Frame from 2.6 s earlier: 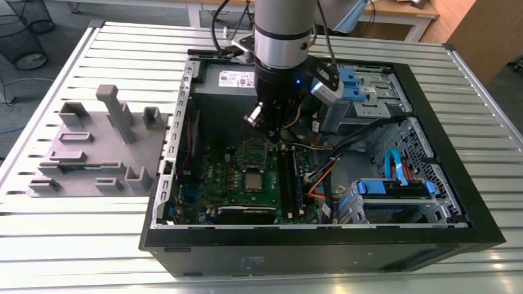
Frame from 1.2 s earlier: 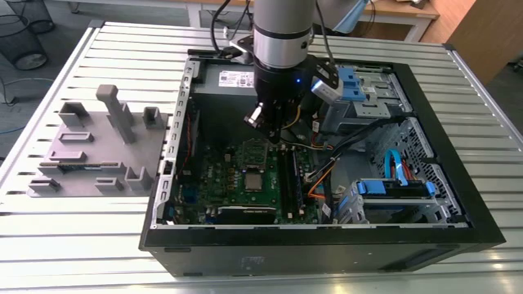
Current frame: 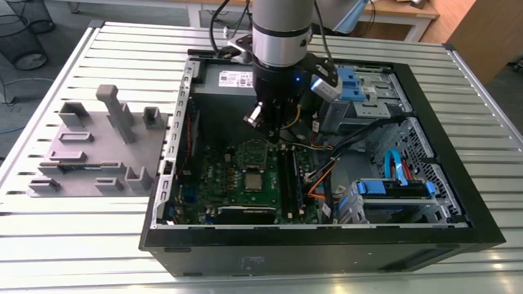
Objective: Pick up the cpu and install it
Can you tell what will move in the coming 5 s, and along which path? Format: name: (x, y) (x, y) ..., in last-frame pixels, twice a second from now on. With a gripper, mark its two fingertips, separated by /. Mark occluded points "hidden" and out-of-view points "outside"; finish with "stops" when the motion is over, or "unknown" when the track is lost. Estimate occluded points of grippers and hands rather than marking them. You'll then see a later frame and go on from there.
metal CPU socket cover: (254, 155) (254, 155) (254, 155) (254, 155) (254, 155) (254, 155) (254, 156) (254, 157) (254, 158) (254, 161) (254, 168)
gripper: (275, 143)/(275, 143) (275, 142)/(275, 142) (275, 143)/(275, 143) (276, 142)/(275, 142) (276, 143)/(275, 143) (276, 143)/(275, 143) (276, 143)/(276, 143) (276, 144)/(276, 144) (276, 147)/(276, 147) (276, 151)/(276, 151) (277, 155)/(276, 155)

